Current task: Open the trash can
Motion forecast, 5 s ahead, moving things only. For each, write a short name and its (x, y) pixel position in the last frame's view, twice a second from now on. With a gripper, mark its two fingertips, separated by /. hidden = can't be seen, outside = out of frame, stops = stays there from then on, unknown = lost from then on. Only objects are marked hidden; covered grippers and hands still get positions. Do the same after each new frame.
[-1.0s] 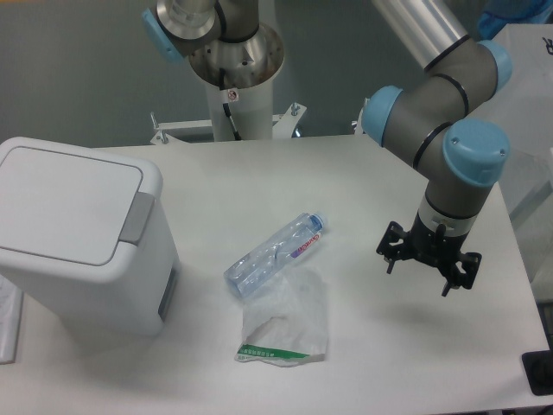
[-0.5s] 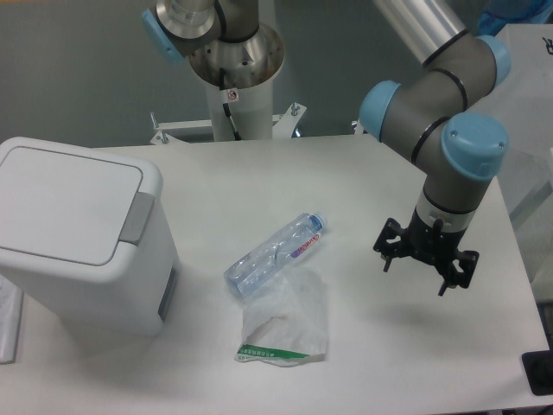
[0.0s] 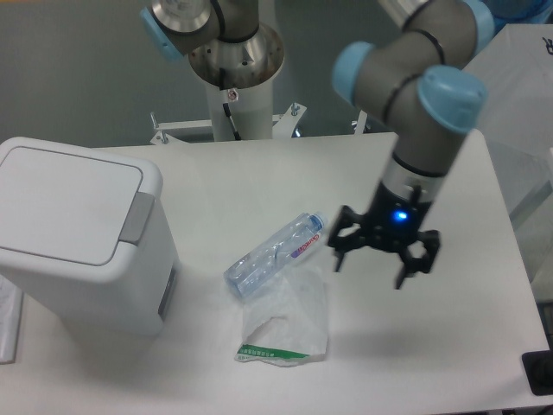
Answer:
white trash can lid: (66, 205) (66, 205) (66, 205) (66, 205) (42, 189) (18, 173) (5, 164) stops
gripper: (399, 282)/(344, 267) (297, 271)/(235, 256) (231, 245)/(168, 226) (207, 242)/(147, 221) (199, 243)/(139, 221) (200, 244)/(140, 222) (239, 239)/(176, 220) (340, 259)/(280, 242) (387, 272)/(332, 255) (391, 277)/(338, 257) (389, 272)/(339, 251)

